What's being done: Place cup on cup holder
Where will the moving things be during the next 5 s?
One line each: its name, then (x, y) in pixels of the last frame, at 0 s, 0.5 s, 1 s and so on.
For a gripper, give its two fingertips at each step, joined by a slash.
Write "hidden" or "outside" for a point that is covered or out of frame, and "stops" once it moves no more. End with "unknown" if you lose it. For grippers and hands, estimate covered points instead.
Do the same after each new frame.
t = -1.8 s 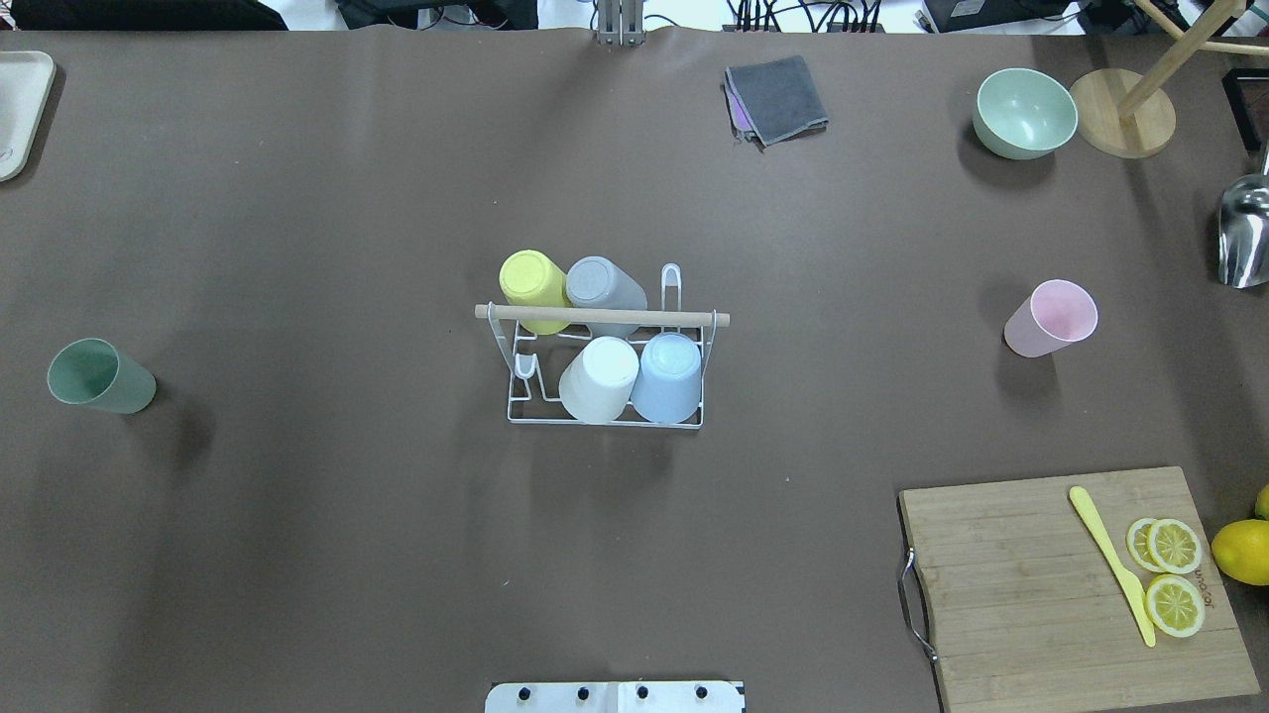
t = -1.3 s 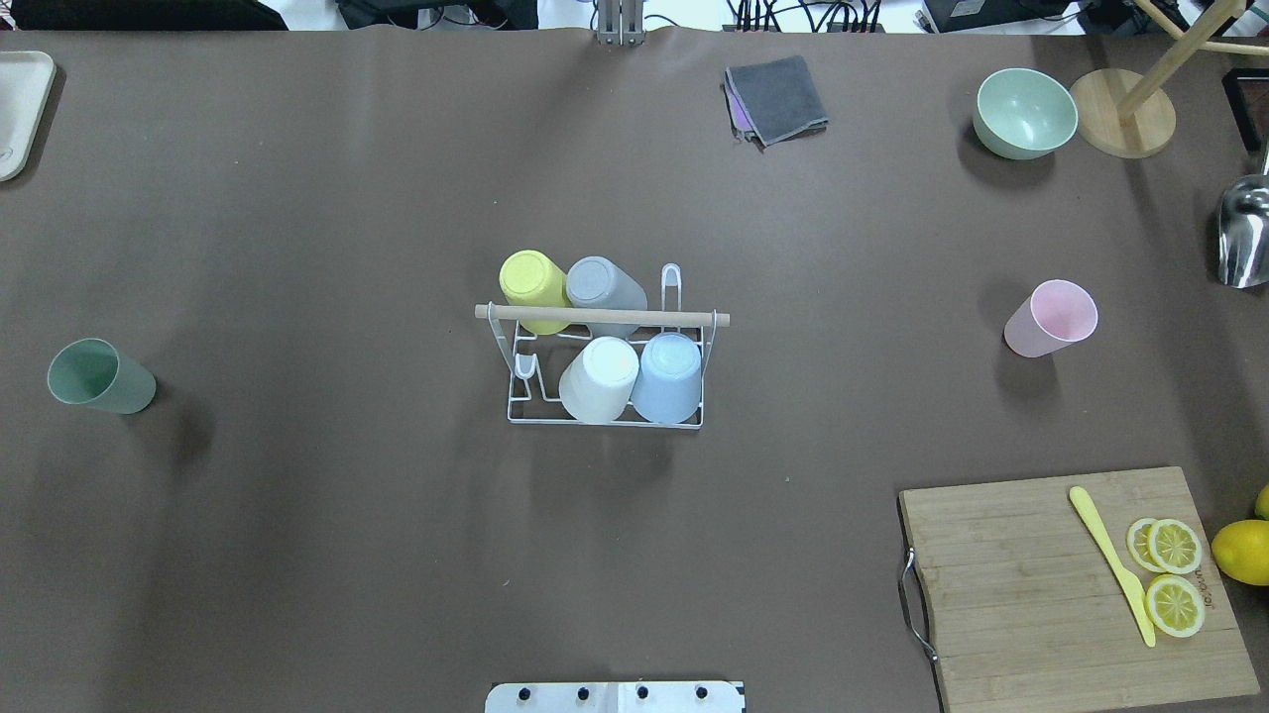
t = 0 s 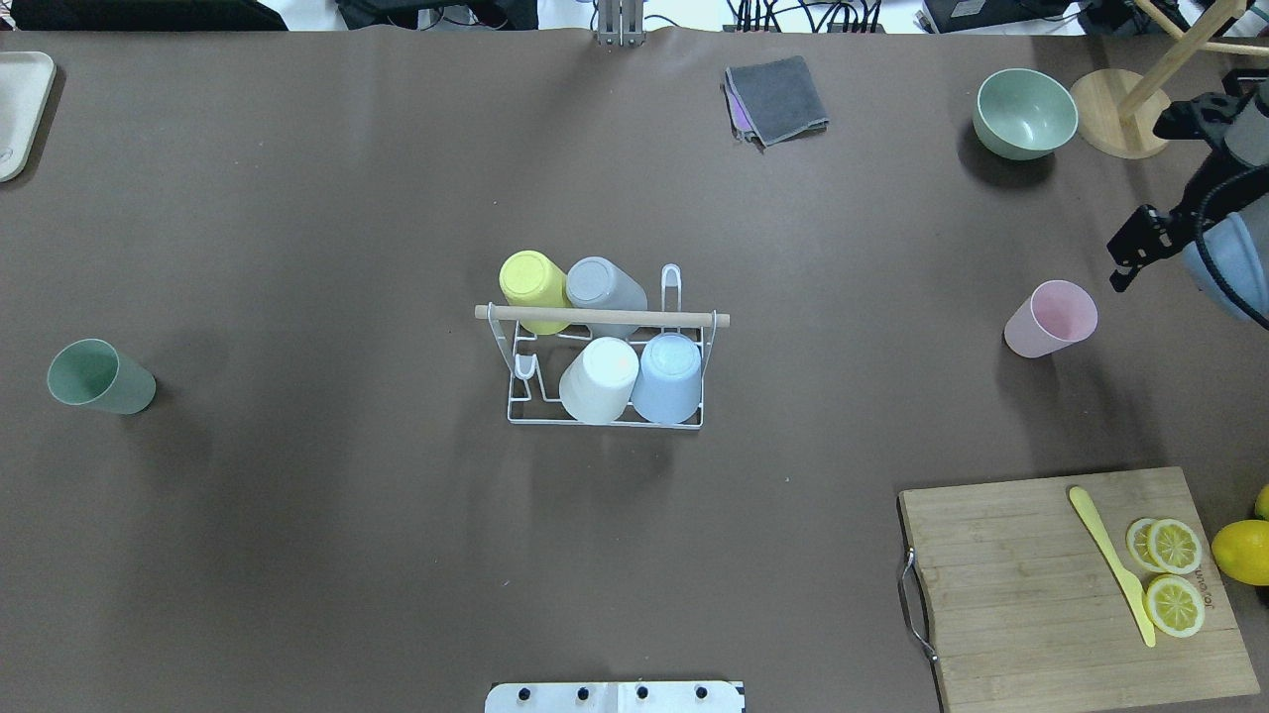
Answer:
pink cup: (1051, 319) (1051, 319) (1051, 319) (1051, 319) (1051, 319) (1051, 319) (1051, 319) (1051, 319) (1054, 321) (1057, 323) (1022, 276)
robot's left gripper: outside outside/(33, 142) outside/(85, 172) (6, 219)/(92, 234) (21, 246)/(103, 261) (40, 285)/(119, 301) (45, 306)/(125, 322) (60, 324)/(137, 339) (63, 341)/(139, 357) (64, 362)/(139, 378) (71, 387)/(129, 400)
robot's right gripper: (1121, 286)/(1199, 283) (1070, 262)/(1143, 258) (1050, 240)/(1123, 238) (1018, 242)/(1089, 237) (1008, 266)/(1075, 260) (996, 275)/(1064, 271) (1000, 296)/(1068, 290) (1009, 319)/(1075, 312) (1013, 335)/(1076, 329) (1022, 343)/(1072, 339) (1005, 312)/(1053, 306)

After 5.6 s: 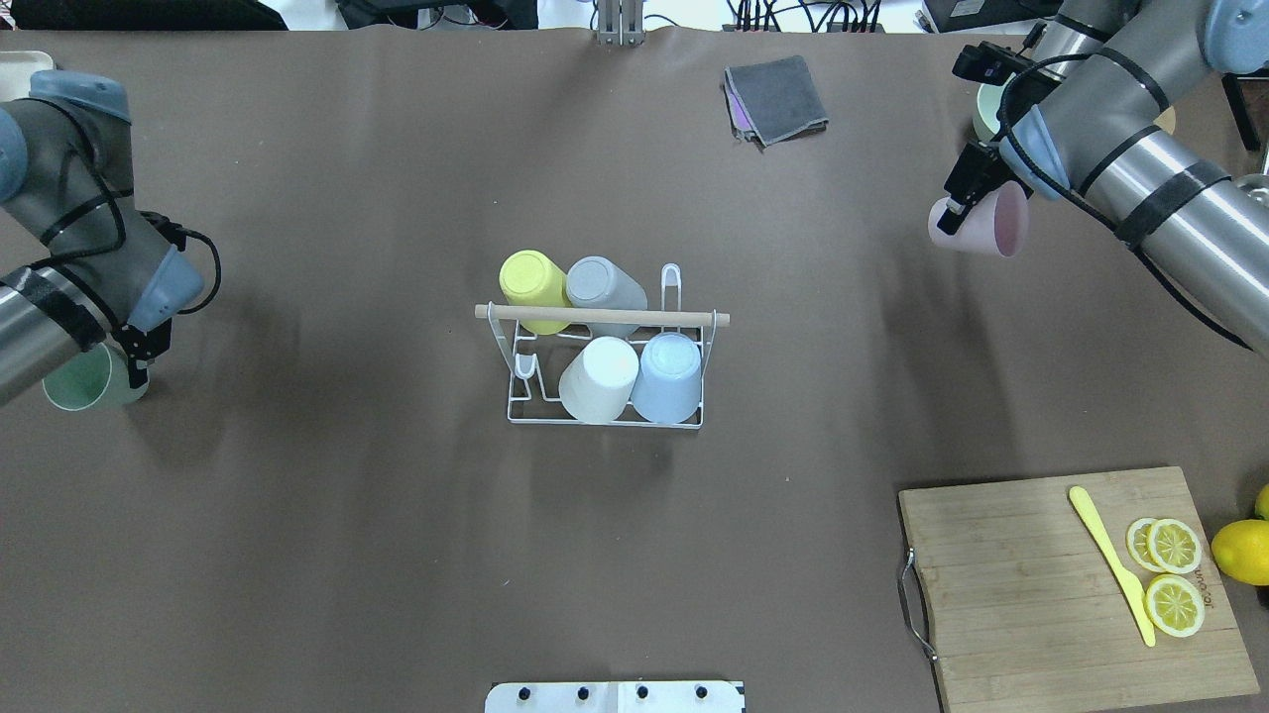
green cup: (93, 374) (114, 286) (147, 203) (184, 105) (221, 30) (314, 77) (421, 152) (498, 220) (500, 268) (501, 316) (506, 333)
pink cup: (980, 220) (960, 187) (959, 170) (1001, 208) (1048, 235) (1056, 238) (1055, 237) (1037, 233) (976, 225) (914, 216) (850, 209)
robot's left gripper: (80, 376)/(136, 387) (106, 291)/(157, 293) (141, 199)/(189, 199) (178, 101)/(225, 96) (219, 4)/(257, 1) (324, 2)/(357, 10) (431, 79)/(465, 100) (495, 216)/(531, 246) (497, 275)/(531, 309) (493, 297)/(525, 332) (502, 315)/(535, 351)
robot's right gripper: (943, 234)/(975, 232) (928, 195)/(945, 191) (935, 178)/(926, 169) (993, 226)/(960, 200) (1049, 259)/(998, 224) (1116, 285)/(1057, 243) (1103, 276)/(1049, 225) (1046, 261)/(999, 205) (976, 254)/(933, 198) (922, 248)/(878, 194) (861, 236)/(817, 183)

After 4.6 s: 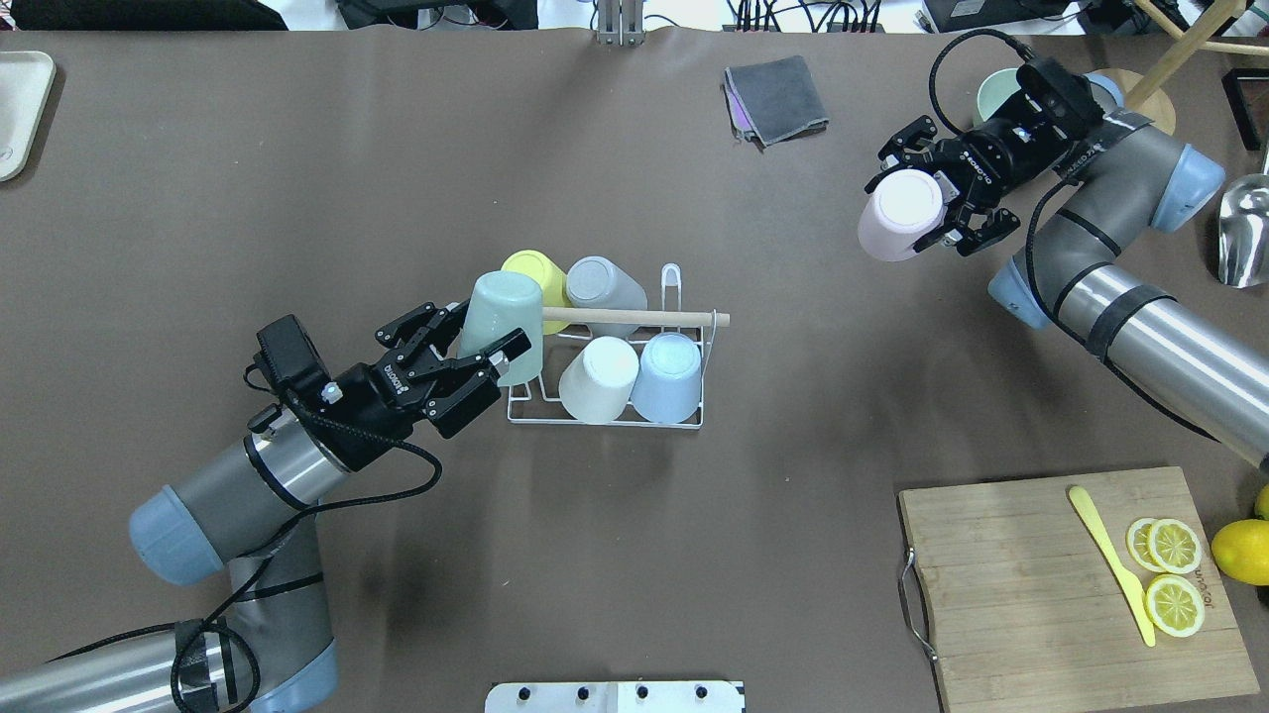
green cup: (502, 327) (507, 335) (512, 343) (516, 355) (520, 368) (523, 382) stops
pink cup: (900, 214) (836, 208) (771, 202) (731, 215) (699, 234) (667, 253) (669, 290) stops
robot's left gripper: (495, 301)/(527, 337) (502, 317)/(536, 352) (504, 317)/(538, 353) (503, 319)/(538, 355) (497, 315)/(534, 351) (476, 299)/(526, 344) (413, 212)/(474, 251) (303, 86)/(377, 117) (154, 71)/(229, 90) (28, 138)/(99, 139) outside
robot's right gripper: (911, 245)/(867, 191) (843, 233)/(798, 181) (771, 234)/(728, 180) (732, 252)/(688, 198) (692, 275)/(647, 224) (673, 292)/(628, 242) (686, 296)/(627, 231) (756, 259)/(700, 194) (883, 277)/(824, 213) (1031, 281)/(958, 220) (1156, 259)/(1067, 219)

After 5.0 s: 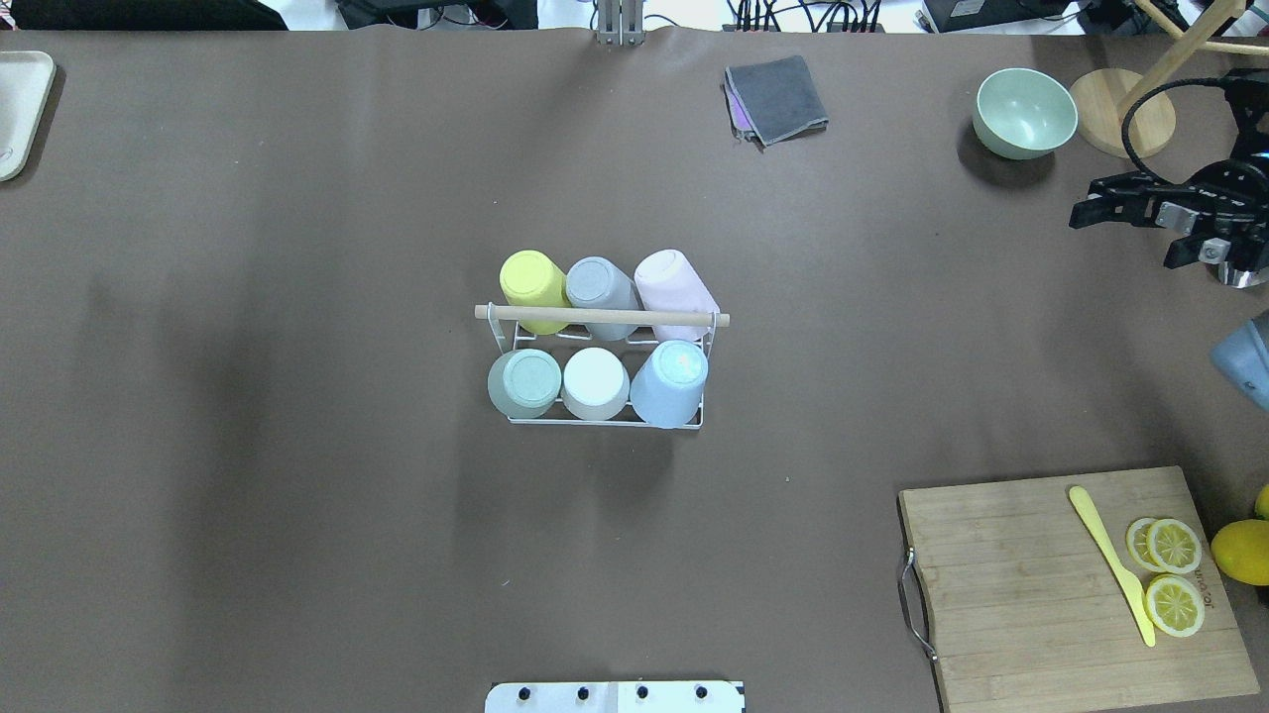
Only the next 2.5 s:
robot's right gripper: (1163, 257)/(1074, 219) (1193, 203)/(1128, 218) (1110, 267)/(1109, 303) (1146, 353)/(1179, 386) (1239, 384)/outside outside

